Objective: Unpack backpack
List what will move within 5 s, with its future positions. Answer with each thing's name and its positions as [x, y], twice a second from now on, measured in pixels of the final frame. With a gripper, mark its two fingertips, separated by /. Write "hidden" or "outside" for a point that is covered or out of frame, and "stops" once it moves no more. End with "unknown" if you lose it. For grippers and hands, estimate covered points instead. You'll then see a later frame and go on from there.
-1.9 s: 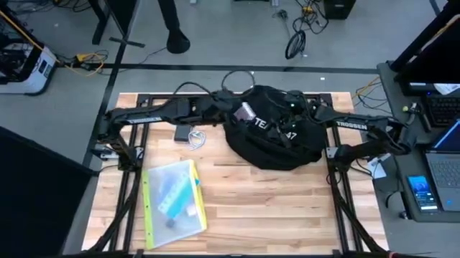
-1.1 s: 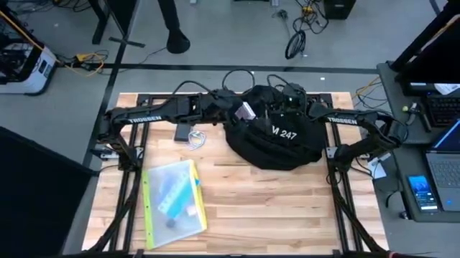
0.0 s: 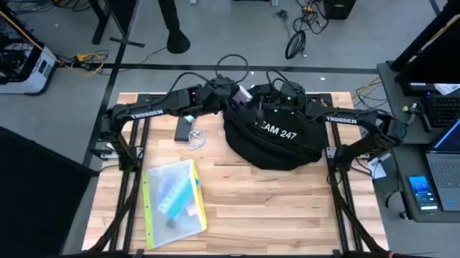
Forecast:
small lilac box: [242, 96] [244, 94] [244, 93] [242, 93] [241, 101] [238, 134] [227, 168] [212, 183] [201, 196] [206, 201] [218, 207]
left gripper: [239, 102]/[244, 95] [239, 100]/[244, 92] [239, 99]/[243, 92] [237, 104]/[240, 89] [234, 114]/[237, 95] [222, 142]/[227, 124] [204, 173]/[210, 158] [193, 193]/[201, 180] [186, 208]/[194, 197] [190, 204]/[195, 198] [193, 203]/[196, 199]
right gripper: [248, 110]/[252, 94] [245, 104]/[251, 90] [244, 101]/[248, 93] [242, 100]/[246, 93] [241, 108]/[245, 102] [240, 140]/[242, 133] [230, 172]/[230, 165] [214, 188]/[214, 181] [203, 200]/[202, 194] [207, 204]/[206, 198] [218, 208]/[216, 203]

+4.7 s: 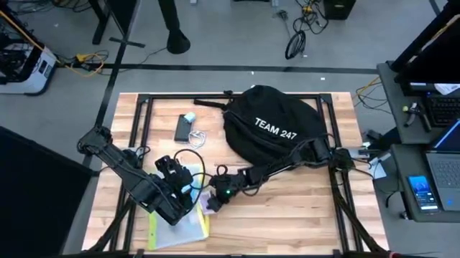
small lilac box: [208, 203] [224, 210] [214, 201] [208, 200] [208, 202] [211, 204] [207, 206] [202, 208] [200, 212] [200, 215] [198, 217]
right gripper: [208, 206]/[207, 200] [223, 210]/[221, 205] [214, 203]/[212, 197] [207, 202]/[206, 196] [209, 204]/[208, 198] [214, 205]/[213, 200] [210, 207]/[208, 201] [204, 208]/[203, 202] [206, 213]/[203, 205] [212, 211]/[208, 202] [218, 202]/[213, 194]

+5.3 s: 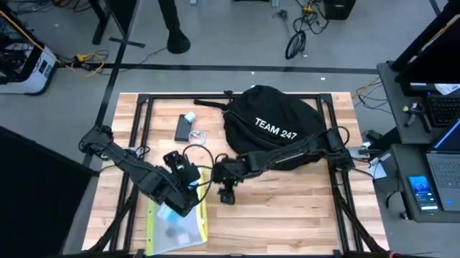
clear zip pouch with yellow edges: [177, 211] [177, 211] [177, 211] [177, 211] [177, 211] [177, 211] [177, 211] [177, 211] [178, 209] [180, 206] [182, 203]
left gripper: [196, 201]/[199, 199] [197, 184]/[203, 177] [194, 170]/[202, 163] [185, 162]/[197, 157] [187, 163]/[200, 157] [191, 170]/[204, 164] [191, 174]/[203, 170] [191, 176]/[202, 173] [195, 175]/[199, 174] [198, 173]/[201, 172] [200, 170]/[203, 169]
right gripper: [221, 197]/[216, 190] [224, 183]/[218, 178] [224, 172]/[218, 168] [220, 178]/[215, 174] [220, 185]/[214, 181] [221, 188]/[215, 184] [218, 188]/[213, 183] [213, 186]/[210, 182] [212, 179]/[210, 175] stops

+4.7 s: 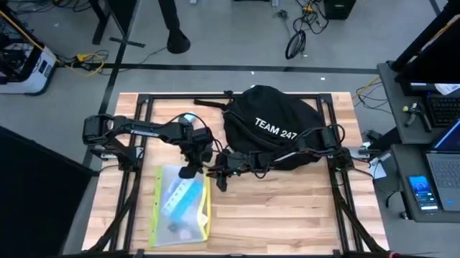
small lilac box: [200, 217] [201, 214] [203, 211] [203, 213] [203, 214] [203, 214] [203, 213] [206, 208] [210, 202] [214, 195] [215, 196]
clear zip pouch with yellow edges: [180, 205] [183, 201] [185, 198] [186, 198] [186, 198] [186, 198] [186, 197] [188, 194] [192, 190] [195, 186] [198, 186]
left gripper: [199, 172]/[202, 171] [200, 169]/[203, 168] [201, 166]/[204, 165] [205, 170]/[208, 168] [211, 171]/[213, 170] [212, 172]/[215, 171] [212, 169]/[214, 168] [211, 162]/[214, 161] [210, 155]/[212, 153] [208, 147]/[211, 145] [207, 144]/[217, 140]
right gripper: [207, 176]/[206, 173] [211, 180]/[210, 177] [214, 183]/[213, 181] [214, 179]/[213, 177] [215, 180]/[214, 178] [215, 181]/[215, 178] [218, 184]/[217, 182] [222, 190]/[221, 188] [227, 197]/[226, 195] [232, 204]/[231, 201] [242, 168]/[241, 160]

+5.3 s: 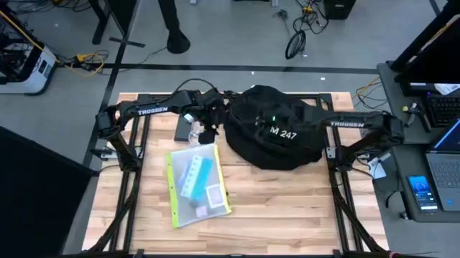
white and light blue charger: [190, 118] [190, 118] [190, 118] [190, 118] hidden hidden [200, 110] [216, 112] [242, 116] [264, 119] hidden
left gripper: [206, 135]/[219, 132] [187, 113]/[201, 108] [183, 117]/[198, 110] [182, 119]/[197, 113] [185, 119]/[195, 114] [188, 118]/[196, 114] [194, 115]/[202, 110] [213, 115]/[221, 109] [240, 119]/[246, 113] [256, 122]/[263, 116] [230, 121]/[242, 118]
right gripper: [255, 136]/[255, 127] [252, 120]/[253, 112] [253, 120]/[253, 112] [253, 122]/[254, 113] [252, 128]/[254, 118] [253, 131]/[255, 125] [258, 129]/[259, 126] [263, 125]/[264, 122] [266, 123]/[268, 120] [268, 121]/[269, 118] [263, 124]/[264, 121]

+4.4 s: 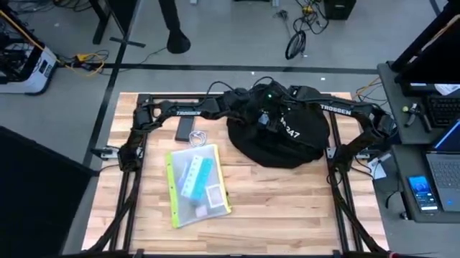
white and light blue charger: [264, 119] hidden hidden hidden [266, 134] stops
coiled white cable: [197, 139] [197, 139] [197, 139] [197, 139] [197, 139] [197, 139] hidden [237, 124] [259, 128] [264, 131] [263, 130]
left gripper: [261, 123]/[267, 115] [235, 121]/[246, 117] [209, 120]/[225, 119] [196, 124]/[214, 124] [192, 132]/[210, 132] [195, 136]/[207, 136] [208, 129]/[212, 129] [235, 119]/[238, 118] [256, 123]/[260, 121] [255, 126]/[261, 120] [239, 122]/[252, 110]
right gripper: [269, 120]/[270, 118] [264, 124]/[265, 121] [259, 127]/[261, 124] [257, 126]/[259, 123] [258, 124]/[259, 121] [258, 124]/[260, 121] [260, 122]/[262, 119] [264, 118]/[265, 115] [266, 116]/[268, 113] stops

